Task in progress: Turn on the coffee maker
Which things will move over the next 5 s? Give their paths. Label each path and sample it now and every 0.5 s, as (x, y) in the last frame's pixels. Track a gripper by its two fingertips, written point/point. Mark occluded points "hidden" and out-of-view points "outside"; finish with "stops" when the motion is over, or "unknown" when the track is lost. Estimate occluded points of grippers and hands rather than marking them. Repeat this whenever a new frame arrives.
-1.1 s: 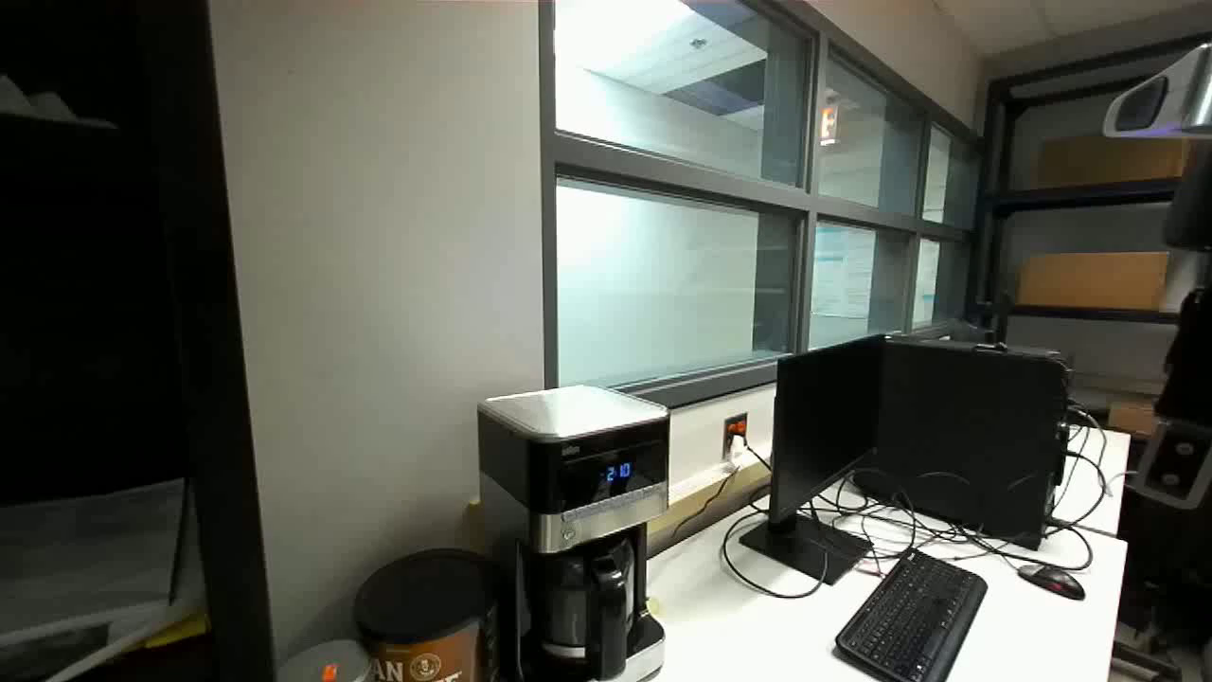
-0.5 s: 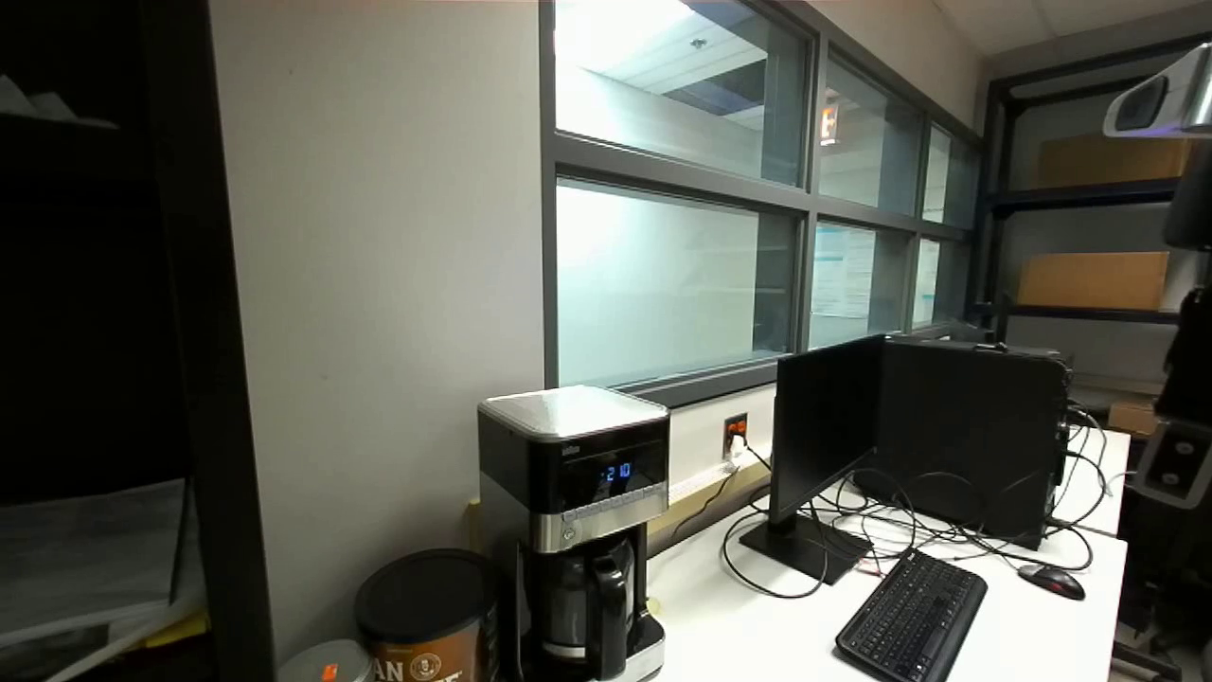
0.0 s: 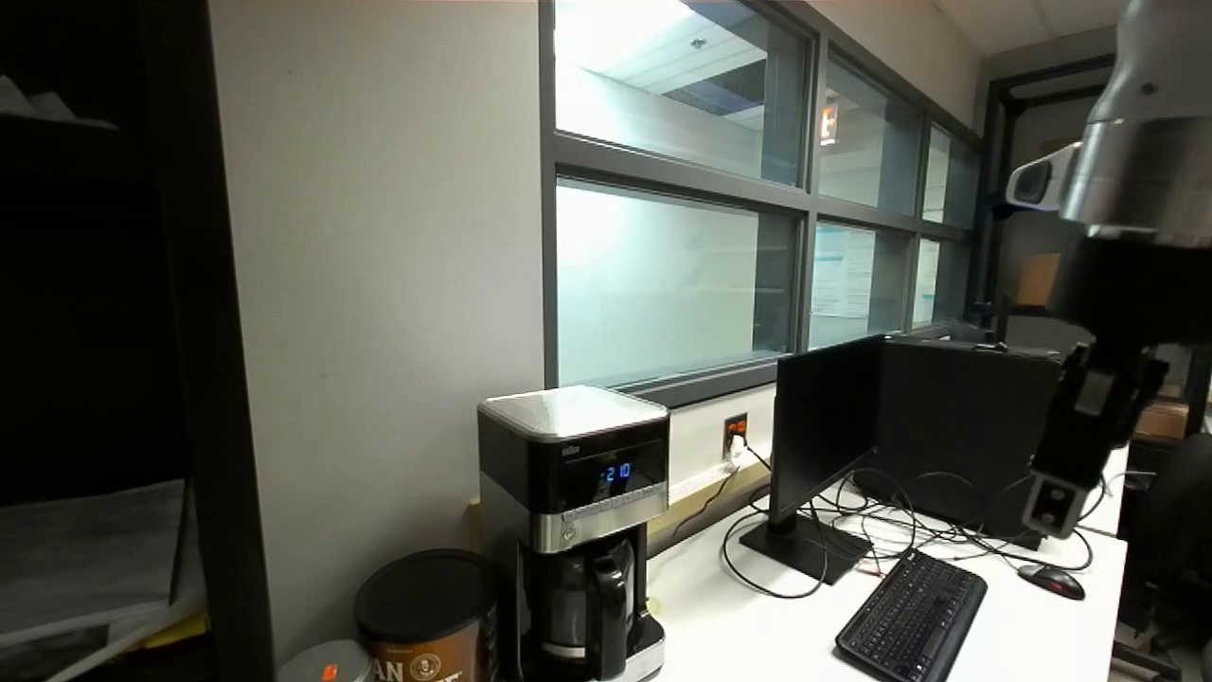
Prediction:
gripper: (1081, 469)/(1047, 527) (956, 517)/(939, 557) (847, 525)/(847, 527) (746, 516)/(745, 518) (683, 529)/(683, 530) (650, 539)/(650, 540) (625, 537)/(625, 538) (604, 540)/(604, 541) (584, 546)/(584, 547) (569, 543)/(569, 545) (567, 543)/(567, 544)

